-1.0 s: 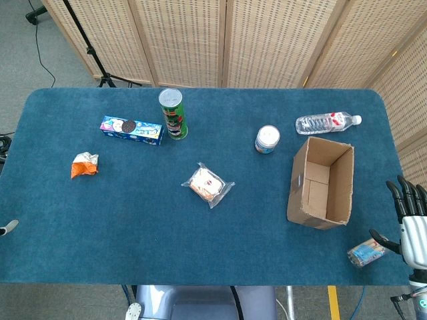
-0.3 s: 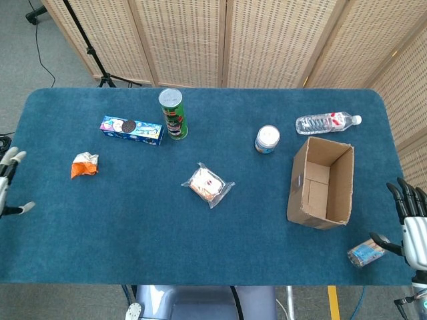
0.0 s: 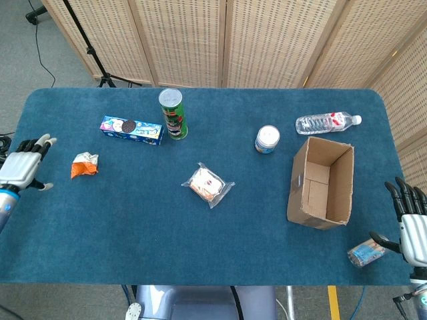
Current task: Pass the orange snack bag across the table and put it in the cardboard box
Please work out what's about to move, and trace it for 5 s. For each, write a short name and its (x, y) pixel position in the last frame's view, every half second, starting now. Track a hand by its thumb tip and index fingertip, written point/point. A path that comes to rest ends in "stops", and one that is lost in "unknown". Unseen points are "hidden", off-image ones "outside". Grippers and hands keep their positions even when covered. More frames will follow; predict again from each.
orange and white snack bag: (85, 165) (85, 165) (87, 164) (146, 210) hidden (201, 232) stops
left robot hand: (52, 185)/(55, 139) (85, 178)/(93, 137) (84, 175)/(92, 152) (151, 216)/(158, 201) (198, 238)/(210, 231) (210, 244)/(234, 234) (140, 212)/(166, 181) (53, 209)/(51, 156) (26, 215)/(12, 159) (28, 216)/(15, 160) (29, 216)/(17, 160)
right robot hand: (370, 232)/(386, 183) (370, 231)/(384, 181) (371, 231)/(388, 181) (373, 231)/(391, 181) (376, 231)/(395, 181) (377, 231)/(397, 181) (372, 233)/(388, 183) (349, 236)/(353, 188) (290, 239)/(271, 202) (231, 239)/(209, 221) (207, 239)/(190, 224)

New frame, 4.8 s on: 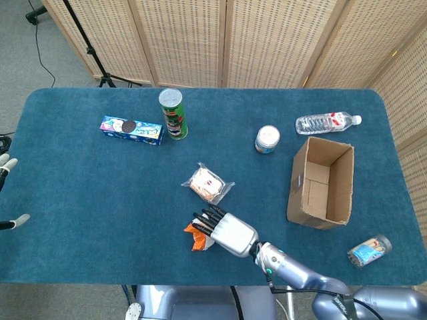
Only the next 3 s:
orange and white snack bag: (201, 232) (201, 232) (201, 244) (263, 202) (316, 169) (320, 166) (310, 180)
right robot hand: (211, 240)/(193, 225) (201, 238)/(186, 224) (202, 241)/(189, 228) (268, 207)/(256, 185) (324, 181)/(314, 152) (331, 175)/(322, 147) (355, 173)/(349, 133)

